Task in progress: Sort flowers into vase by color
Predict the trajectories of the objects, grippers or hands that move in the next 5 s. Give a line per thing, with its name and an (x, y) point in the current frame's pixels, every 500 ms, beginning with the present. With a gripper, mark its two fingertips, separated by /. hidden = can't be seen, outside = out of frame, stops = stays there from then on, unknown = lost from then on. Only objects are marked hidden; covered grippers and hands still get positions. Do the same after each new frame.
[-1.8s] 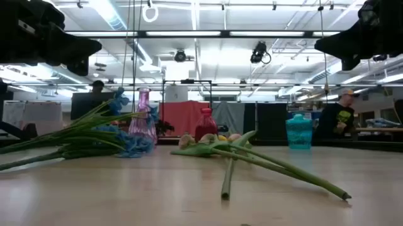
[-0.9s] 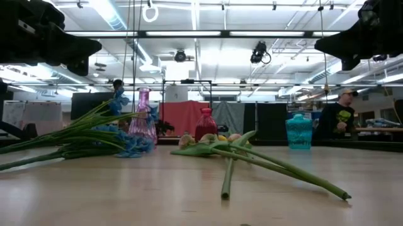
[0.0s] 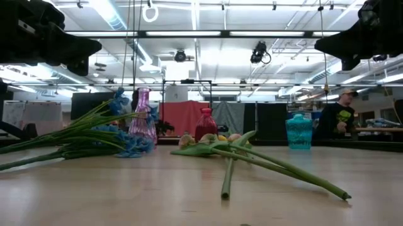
robot's left gripper: (99, 46)/(97, 44) (99, 46)/(97, 44) (99, 45)/(97, 43) (99, 30)/(97, 27) (100, 14)/(98, 11) (126, 30)/(125, 27) (132, 62)/(132, 58) (99, 64)/(100, 63) (68, 71)/(69, 71) (40, 71)/(41, 71) (37, 69)/(37, 68)
robot's right gripper: (316, 44)/(315, 47) (316, 44)/(315, 47) (316, 44)/(315, 47) (316, 39)/(315, 42) (322, 9)/(320, 14) (315, 6)/(314, 11) (301, 1)/(301, 6) (282, 22)/(281, 26) (279, 18)/(278, 21) stops

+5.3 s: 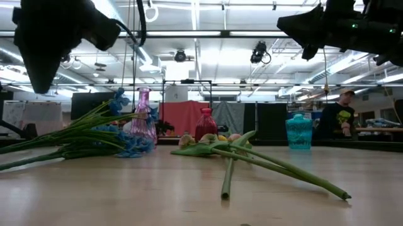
blue flower bunch: (79, 127) (79, 127) (77, 134) (81, 129) (82, 129) (84, 129) (108, 100) (145, 50) (167, 20) (161, 13) (146, 14)
blue flower bunch: (82, 149) (82, 149) (82, 151) (83, 151) (84, 151) (85, 151) (91, 150) (99, 149) (102, 148) stops
robot's left gripper: (44, 94)/(46, 93) (44, 122)/(48, 124) (38, 144)/(43, 144) (53, 125)/(62, 120) (47, 145)/(57, 142) (41, 160)/(52, 158) (58, 131)/(59, 131) (124, 71)/(126, 69) (165, 29)/(166, 28) (169, 43)/(170, 43) (150, 30)/(151, 29)

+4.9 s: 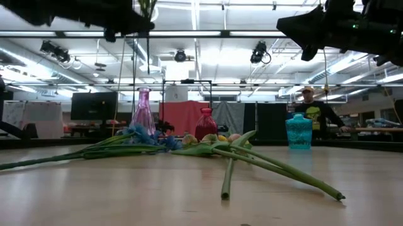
blue flower bunch: (147, 13) (142, 18) (144, 30) (142, 40) (141, 65) (141, 62) (140, 72) stops
robot's left gripper: (153, 27)/(154, 26) (148, 35)/(149, 34) (145, 56)/(146, 55) (145, 65)/(147, 64) (143, 74)/(148, 71) (140, 66)/(144, 64) (130, 71)/(135, 68) (83, 61)/(87, 46) (43, 55)/(51, 25) (66, 135)/(83, 118) (75, 137)/(87, 133)

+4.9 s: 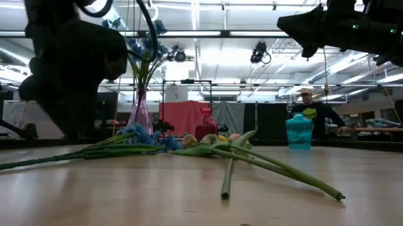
blue flower bunch: (102, 148) (112, 147) (121, 146) (144, 114) (145, 51) (138, 16) (120, 25) (108, 26) (97, 18) (96, 21) (101, 22)
pink tulip: (246, 159) (256, 159) (267, 159) (275, 159) stops
pink tulip: (271, 162) (284, 162) (297, 162) (304, 162) stops
pink tulip: (231, 162) (243, 163) (255, 164) (262, 164) stops
robot's left gripper: (75, 138)/(89, 131) (72, 157)/(80, 160) (82, 155)/(83, 155) (104, 108)/(104, 108) (140, 26)/(140, 26) (134, 20)/(134, 20) (110, 37)/(110, 37) (103, 49)/(103, 49) (94, 20)/(94, 20) (94, 35)/(94, 35) (101, 35)/(101, 35)

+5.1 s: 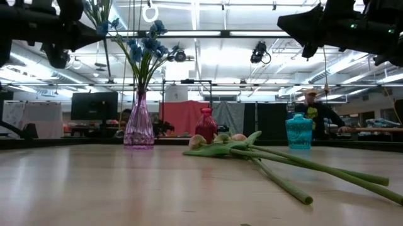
blue flower bunch: (140, 71) (142, 71) (148, 73) (150, 74) (154, 77) (155, 78) (153, 78) (151, 77) (150, 77) stops
blue flower bunch: (103, 23) (121, 24) (133, 28) (138, 30) (145, 39) (148, 52) (144, 64) (142, 65) (140, 65) stops
pink glass vase: (140, 121) (140, 121) (140, 121) (140, 121) (141, 121) (140, 121) (137, 121) (135, 121) (134, 121) (130, 121) (130, 121)
robot's left gripper: (104, 37)/(104, 37) (125, 34)/(125, 34) (135, 42)/(135, 42) (138, 46)/(138, 46) (144, 55)/(144, 55) (145, 72)/(145, 72) (138, 87)/(138, 87) (137, 85)/(139, 83) (135, 85)/(138, 82) (132, 84)/(135, 83) (123, 80)/(126, 77)

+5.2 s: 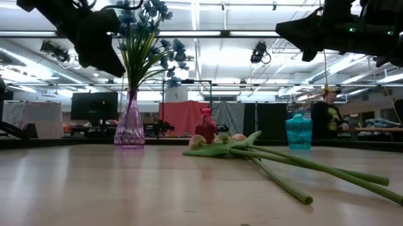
pink tulip: (273, 158) (273, 158) (273, 158) (273, 158) (273, 158) (273, 158) (273, 159) (275, 163) (279, 161) (281, 158) (281, 158)
pink tulip: (261, 164) (261, 164) (261, 164) (261, 164) (261, 164) (261, 164) (261, 164) (261, 165) (267, 165) (276, 164) (276, 164)
robot's left gripper: (122, 76)/(124, 72) (100, 72)/(95, 59) (127, 92)/(123, 85) (158, 84)/(157, 80) (163, 78)/(163, 74) (165, 76)/(166, 72) (166, 76)/(167, 73) (164, 78)/(166, 75) stops
robot's right gripper: (276, 26)/(276, 29) (276, 26)/(276, 29) (259, 50)/(258, 55) (252, 104)/(253, 109) (251, 135)/(254, 138) (253, 141)/(257, 143) (248, 140)/(252, 142) (251, 154)/(254, 155) (266, 142)/(267, 142) (266, 133)/(276, 139) (264, 150)/(271, 152)

